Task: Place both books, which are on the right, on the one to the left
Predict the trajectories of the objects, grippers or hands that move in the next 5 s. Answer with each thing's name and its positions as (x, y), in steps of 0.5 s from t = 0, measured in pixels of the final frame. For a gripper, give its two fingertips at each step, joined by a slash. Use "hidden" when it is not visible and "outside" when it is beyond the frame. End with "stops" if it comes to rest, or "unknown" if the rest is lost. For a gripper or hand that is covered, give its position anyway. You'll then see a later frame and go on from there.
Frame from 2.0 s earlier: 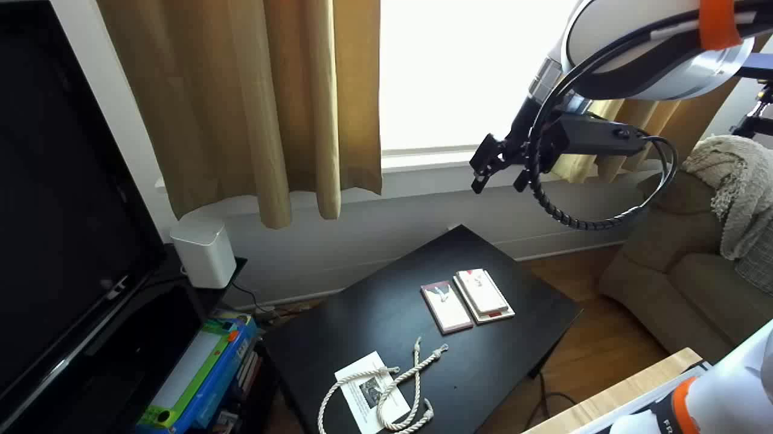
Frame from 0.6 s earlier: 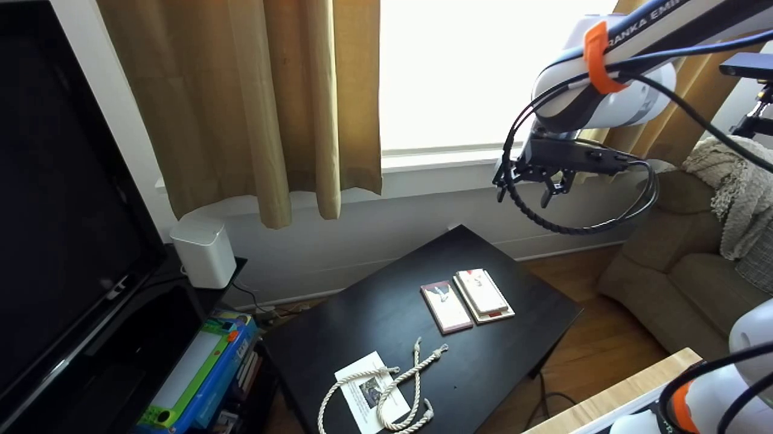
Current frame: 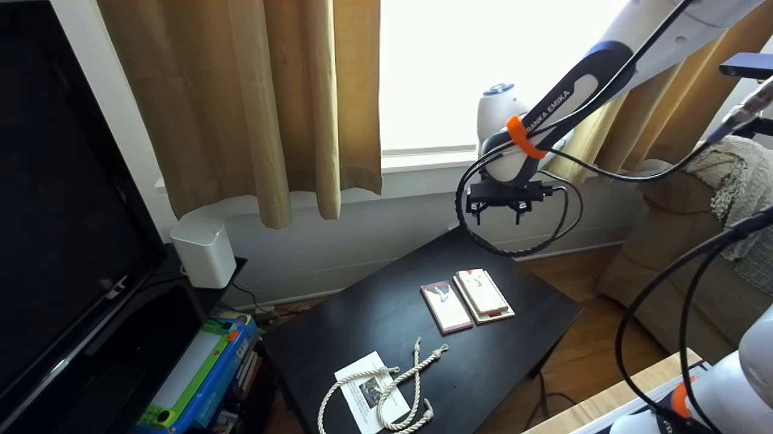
gripper: (516, 221)/(481, 222) (503, 237)/(471, 235) (502, 233)/(470, 231) (502, 248)/(472, 245) (494, 266)/(467, 262) (487, 271)/(462, 267) (478, 271)/(454, 267) (469, 276)/(452, 273) (459, 271)/(456, 271) (458, 271)/(456, 271) (458, 265)/(455, 264)

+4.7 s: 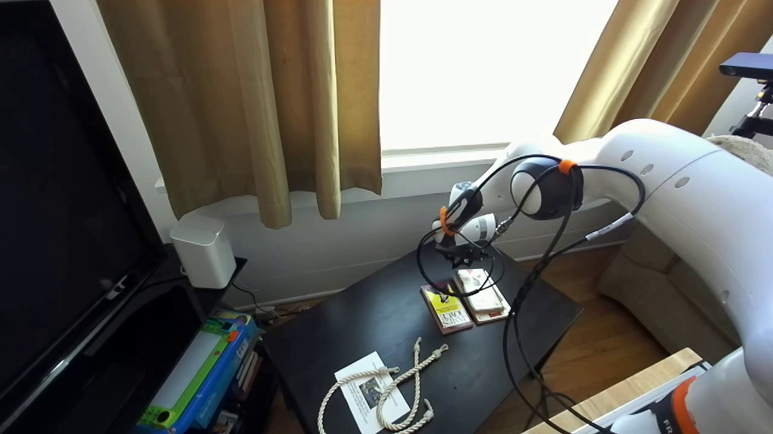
gripper: (457, 268)/(455, 268) (464, 268)/(454, 267) (481, 277)/(458, 275) (477, 275)/(453, 271) (471, 275)/(455, 272) (462, 271)/(461, 271) (462, 270)/(461, 270) (467, 269)/(454, 267) (477, 276)/(452, 273) (483, 286)/(458, 283) (481, 286)/(464, 285)

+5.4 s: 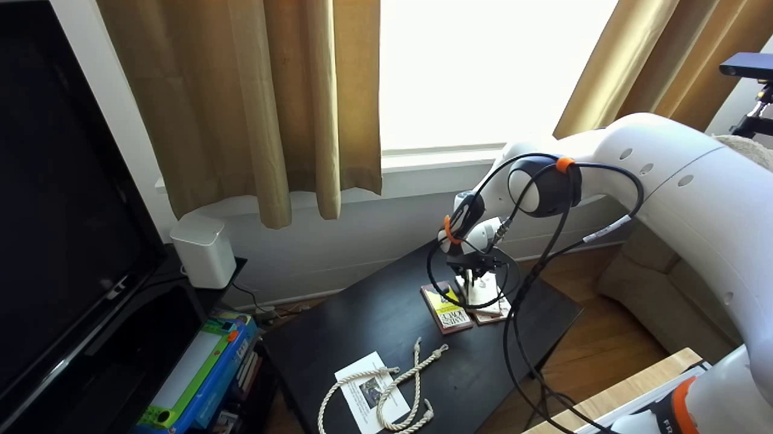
small white paperback book: (481, 292) (481, 293) (476, 293) (467, 294) (457, 296) stops
gripper: (474, 283)/(468, 283) (474, 282)/(469, 282) (472, 275)/(469, 275) (463, 271)/(459, 271) (450, 278)/(446, 278) (443, 285)/(439, 285) (443, 287)/(435, 288) (450, 275)/(428, 275) (473, 273)/(447, 268) (490, 277)/(464, 272) (492, 277)/(467, 272)

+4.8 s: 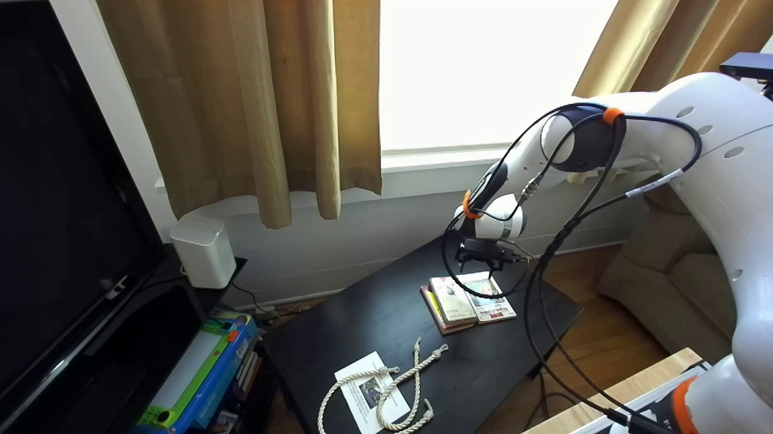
gripper: (489, 277)/(463, 271) (500, 281)/(474, 277) (509, 288)/(483, 287) (507, 292)/(483, 292) (505, 293)/(482, 294) (504, 295)/(493, 295) (503, 295)/(497, 295) (510, 283)/(490, 283) (505, 272)/(481, 268) (494, 268)/(470, 262) (490, 279)/(465, 273)

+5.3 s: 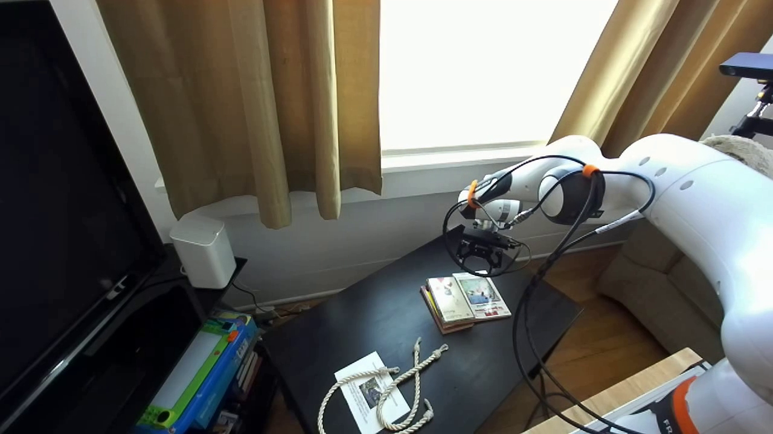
gripper: (490, 276)/(465, 270) (485, 272)/(461, 264) (484, 279)/(463, 267) (487, 279)/(466, 267) (487, 282)/(467, 270) (489, 286)/(471, 273) (494, 287)/(478, 273) (499, 286)/(484, 272) (498, 282)/(484, 267) (500, 284)/(485, 270) (500, 285)/(490, 276)

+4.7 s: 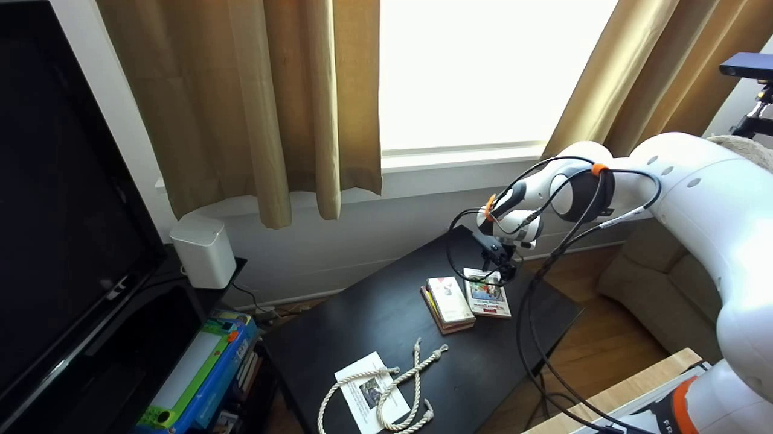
gripper: (502, 285)/(486, 271) (499, 284)/(492, 277) (500, 284)/(499, 283) (498, 281)/(488, 275) (491, 277)/(469, 268) (489, 280)/(464, 276) (487, 283)/(467, 281) (480, 280)/(472, 280) (480, 277)/(476, 277) (481, 271)/(477, 271) (479, 261)/(475, 261)

